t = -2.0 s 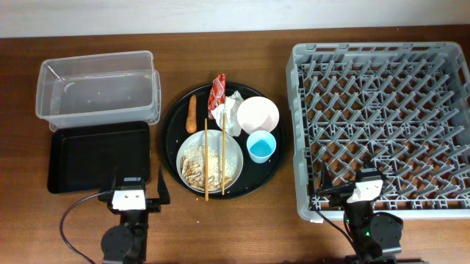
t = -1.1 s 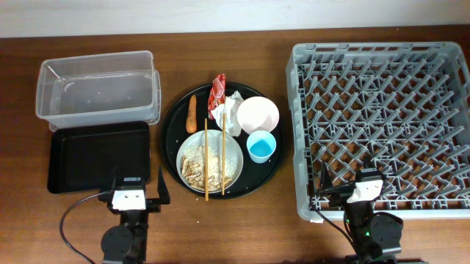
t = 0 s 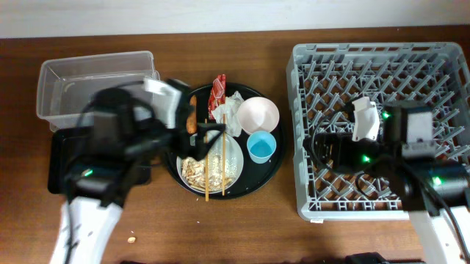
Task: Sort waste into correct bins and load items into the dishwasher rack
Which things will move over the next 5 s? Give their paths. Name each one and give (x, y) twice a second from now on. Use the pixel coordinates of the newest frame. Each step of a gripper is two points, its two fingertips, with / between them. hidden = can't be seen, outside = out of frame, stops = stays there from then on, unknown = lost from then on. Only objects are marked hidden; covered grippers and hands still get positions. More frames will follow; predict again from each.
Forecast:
blue cup: (261, 146) (258, 147) (225, 119) (236, 128) (342, 150) hidden (405, 169) (405, 169) hidden (405, 169) (405, 169)
pink bowl: (258, 116) (259, 116) (259, 116) (259, 116) (259, 116) (258, 117) (257, 117) (250, 120) hidden (396, 86) (381, 89)
robot's left gripper: (194, 108)/(224, 125) (245, 137)/(250, 139) (214, 112)/(214, 112) (219, 122)/(219, 123) (210, 107)/(222, 115) (209, 110)/(222, 116) (108, 134)/(150, 126) stops
robot's right gripper: (305, 141)/(339, 140) (306, 144)/(341, 152) (274, 124)/(292, 110) (227, 146)/(233, 127) (408, 140)/(430, 154) (374, 124)/(405, 146) (255, 112)/(277, 112) (274, 114)/(274, 114) (417, 84)/(418, 84) (407, 74)/(408, 74) (324, 75)/(350, 54)

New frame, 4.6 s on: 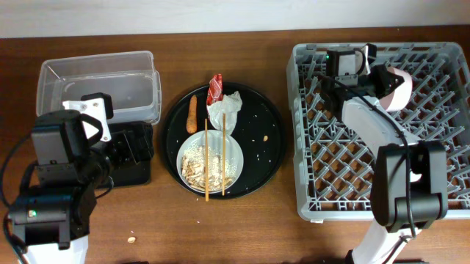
pink bowl: (394, 89) (378, 89) (366, 89) (366, 89) hidden (366, 89) stops
wooden chopstick: (224, 154) (224, 154) (225, 154) (227, 154) (322, 120) hidden hidden hidden hidden hidden hidden
wooden chopstick: (206, 160) (206, 160) (206, 160) (206, 160) (206, 160) (210, 159) (256, 144) (313, 123) hidden hidden hidden
robot's right gripper: (402, 77)/(402, 77) (295, 86)/(327, 64) (214, 150)/(230, 147) (223, 156)/(225, 156) (320, 115)/(321, 115) (195, 163)/(206, 161) (307, 108)/(308, 108) (278, 138)/(296, 134) (314, 150)/(316, 150) (301, 147)/(303, 147) (305, 153)/(317, 154)

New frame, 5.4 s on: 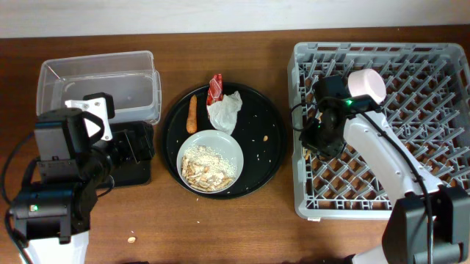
wooden chopstick: (313, 123) (311, 119) (309, 114) (310, 120) (310, 126) (311, 131) stops
crumpled white napkin: (224, 112) (224, 112) (224, 112) (228, 114) (231, 115) stops
red wrapper: (215, 95) (215, 95) (215, 95) (219, 96) (222, 97) stops
robot's left gripper: (107, 136)/(149, 127) (107, 136)/(149, 127) (107, 136)/(149, 127) (107, 136)/(149, 127) (107, 136)/(149, 127) (107, 136)/(149, 127) (107, 135)/(149, 127) (107, 135)/(149, 127) (123, 123)/(162, 118) (190, 120)/(221, 123) (229, 115)/(247, 120)
robot's right gripper: (308, 144)/(314, 147) (309, 137)/(310, 137) (315, 132)/(315, 132) (252, 112)/(268, 108) (226, 112)/(238, 110) (244, 103)/(283, 88) (351, 144)/(404, 134) (317, 165)/(355, 155) stops

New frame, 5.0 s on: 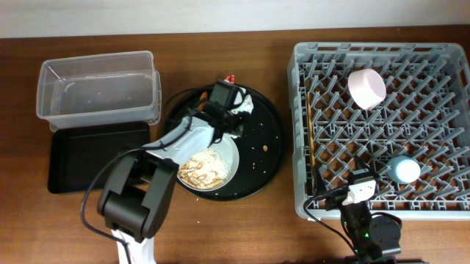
crumpled white napkin: (234, 116) (234, 88) (161, 88) (124, 91) (124, 91) (124, 91) hidden hidden (127, 89) stops
red wrapper: (225, 98) (225, 98) (225, 98) (216, 95) (171, 92) (121, 94) stops
carrot: (199, 111) (199, 111) (199, 111) (199, 111) (199, 111) (199, 111) hidden hidden (112, 155) stops
grey plate: (206, 159) (206, 159) (206, 159) (206, 159) (206, 159) (206, 159) (206, 159) (206, 159) (206, 159) (206, 159) (183, 153)
rice and food scraps: (201, 166) (201, 166) (201, 166) (201, 166) (201, 166) (201, 166) (201, 166) (201, 166) (201, 166) (201, 166) (178, 161)
robot's left gripper: (229, 115)/(247, 120) (238, 110)/(238, 110) (115, 81)/(145, 73) (221, 105)/(237, 109) (119, 82)/(123, 81) (188, 105)/(205, 107) (196, 120)/(202, 121) (126, 121)/(136, 119) (111, 160)/(130, 142) (232, 173)/(240, 178) (233, 147)/(233, 147)

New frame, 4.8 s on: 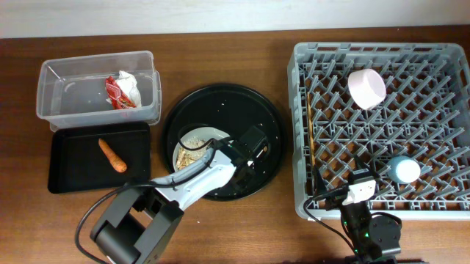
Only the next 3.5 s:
grey plate: (206, 159) (148, 144) (105, 129) (197, 79) (298, 73) (317, 88) stops
rice and food scraps: (201, 166) (144, 154) (120, 156) (114, 158) stops
robot's left gripper: (233, 174)/(233, 174) (183, 130)/(183, 130) (118, 123)/(118, 123) (168, 96)/(168, 96) (312, 68)/(312, 68) (185, 105)/(223, 105) (122, 126)/(170, 137) (127, 165)/(168, 170)

